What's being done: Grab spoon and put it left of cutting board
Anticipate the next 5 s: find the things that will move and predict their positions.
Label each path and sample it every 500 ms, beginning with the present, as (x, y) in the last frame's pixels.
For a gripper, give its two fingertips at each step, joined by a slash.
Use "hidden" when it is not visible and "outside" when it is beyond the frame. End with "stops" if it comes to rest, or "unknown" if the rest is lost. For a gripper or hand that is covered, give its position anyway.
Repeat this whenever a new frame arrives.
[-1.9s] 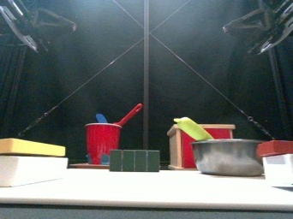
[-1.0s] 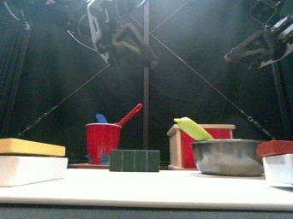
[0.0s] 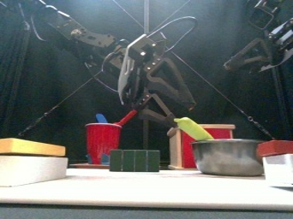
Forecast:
spoon with lime-green handle: (207, 140) (207, 140) (207, 140) (208, 140) (209, 141) (208, 142) (207, 142) (198, 134) (171, 111) (128, 89) (80, 103)
left gripper: (193, 107)/(179, 127) (196, 120)/(181, 137) (199, 124)/(183, 140) (192, 136)/(185, 143) (193, 135)/(187, 140) (194, 131)/(186, 138) (194, 131)/(187, 137) (183, 121)/(178, 127) (156, 93)/(151, 98) (111, 72)/(107, 77) (65, 83)/(61, 86)
right gripper: (225, 65)/(227, 69) (227, 70)/(229, 74) (228, 73)/(231, 77) (229, 76)/(232, 80) (230, 78)/(233, 82) (230, 79)/(233, 84) stops

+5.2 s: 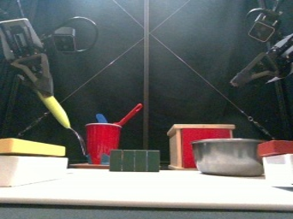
spoon with lime-green handle: (62, 119) (35, 114) (24, 129) (13, 144) (11, 150) hidden hidden hidden hidden hidden hidden
left gripper: (49, 96)/(45, 97) (29, 90)/(27, 92) outside outside outside outside outside (6, 152)/(1, 153) outside outside outside
right gripper: (230, 82)/(233, 86) (230, 85)/(233, 89) (229, 86)/(232, 90) (229, 88)/(231, 92) (228, 91)/(231, 95) (228, 91)/(231, 95) (228, 91)/(230, 96) (228, 91)/(230, 96) (228, 92)/(230, 96) (228, 93)/(230, 97) (229, 95)/(232, 98)

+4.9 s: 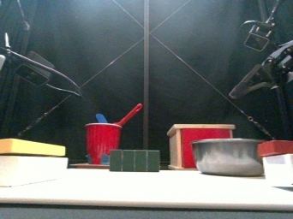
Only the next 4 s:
left gripper: outside outside outside outside outside outside (60, 64)/(47, 85) (78, 54)/(80, 74) (80, 57)/(87, 76)

